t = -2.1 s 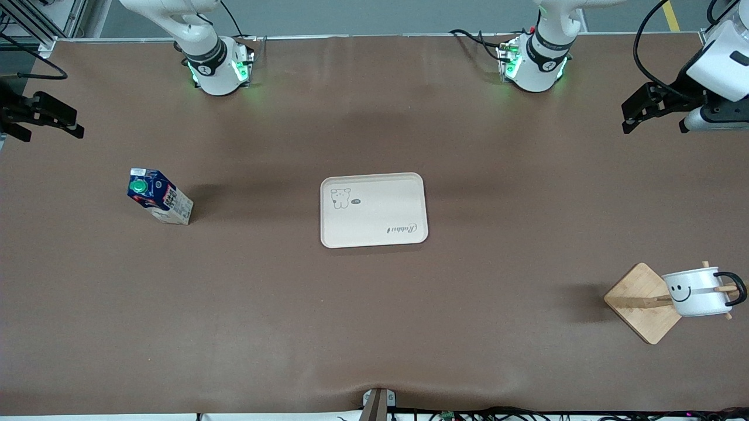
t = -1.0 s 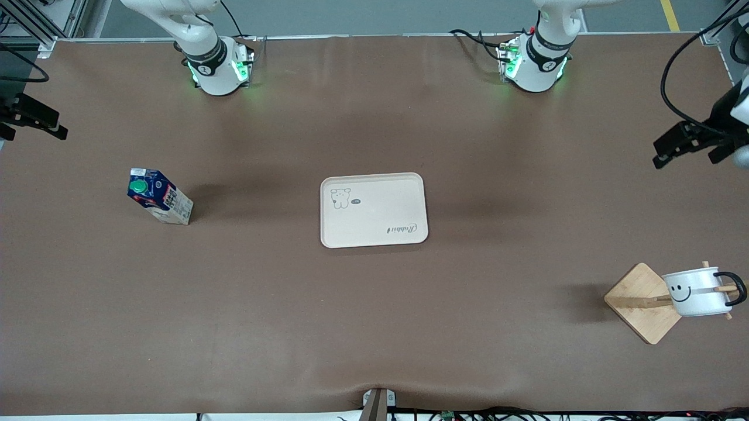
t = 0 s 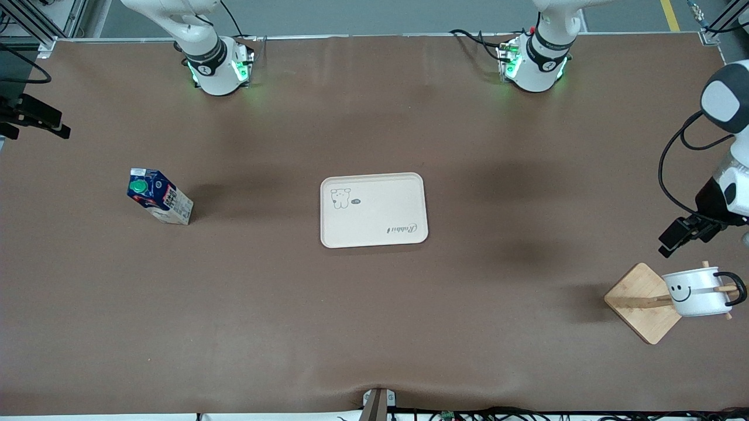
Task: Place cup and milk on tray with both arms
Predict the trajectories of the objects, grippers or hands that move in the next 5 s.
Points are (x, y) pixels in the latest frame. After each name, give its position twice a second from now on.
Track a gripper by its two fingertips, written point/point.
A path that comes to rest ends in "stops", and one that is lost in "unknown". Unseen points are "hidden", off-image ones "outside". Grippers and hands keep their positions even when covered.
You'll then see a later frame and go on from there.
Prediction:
white smiley mug: (701, 292) (701, 292) (701, 292) (701, 292) (702, 294) (705, 299) (699, 297) (668, 282) (584, 259) (501, 236) (460, 220)
robot's left gripper: (665, 254)/(700, 240) (650, 269)/(678, 254) (650, 282)/(676, 267) (653, 292)/(676, 281) (664, 294)/(680, 287) (670, 295)/(674, 293) (664, 292)/(668, 291) (650, 272)/(655, 271) (601, 250)/(607, 250) (492, 221)/(495, 221) (435, 199)/(438, 199)

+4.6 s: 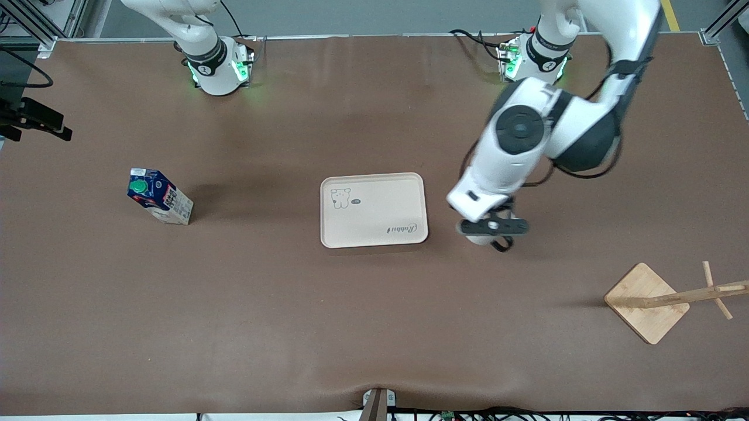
white smiley mug: (483, 232) (454, 217) (424, 202) (403, 191) stops
robot's left gripper: (471, 213)/(474, 213) (428, 196)/(431, 196) (392, 185)/(395, 184) (386, 182)/(389, 182) (384, 185)/(392, 185) (385, 190)/(419, 186) (461, 193)/(505, 184) (579, 196)/(629, 184) (634, 169)/(687, 160) (648, 151)/(701, 143) (646, 152)/(699, 145)
robot's right gripper: (22, 137)/(69, 136) (22, 137)/(69, 137) (24, 140)/(71, 139) (24, 140)/(71, 139) (24, 140)/(71, 140) (43, 166)/(87, 165) (69, 183)/(108, 184) (82, 182)/(119, 184) (100, 189)/(135, 191) (114, 188)/(147, 190) (120, 186)/(152, 188)

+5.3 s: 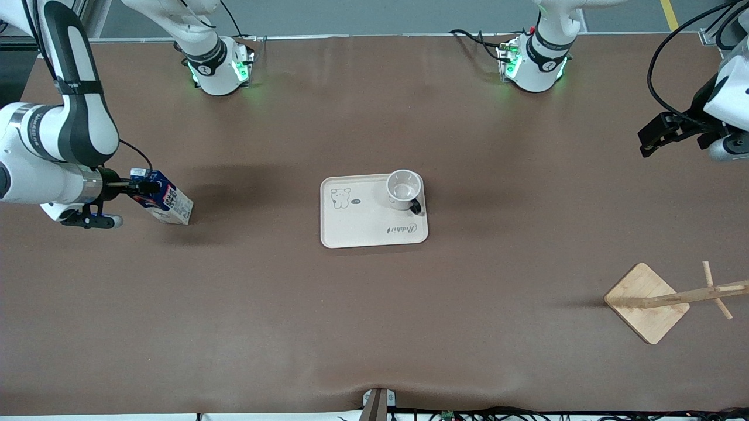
blue and white milk carton: (160, 196) (163, 196) (158, 193) (206, 193) (264, 194) (317, 194) (327, 194) (337, 193) (343, 192) stops
robot's right gripper: (124, 186)/(156, 188) (138, 184)/(162, 186) (134, 181)/(157, 182) (144, 178)/(166, 180) (216, 174)/(239, 177) (309, 180)/(332, 184) (334, 181)/(356, 183) (332, 181)/(355, 183) (330, 181)/(354, 182) (324, 182)/(357, 184) (316, 189)/(351, 191)

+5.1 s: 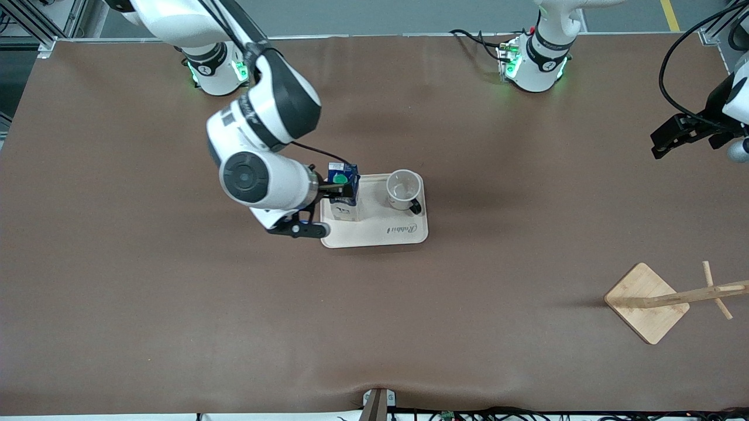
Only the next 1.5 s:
robot's right gripper: (308, 191)/(344, 193) (199, 208)/(237, 211) (113, 206)/(158, 206) (100, 206)/(145, 204)

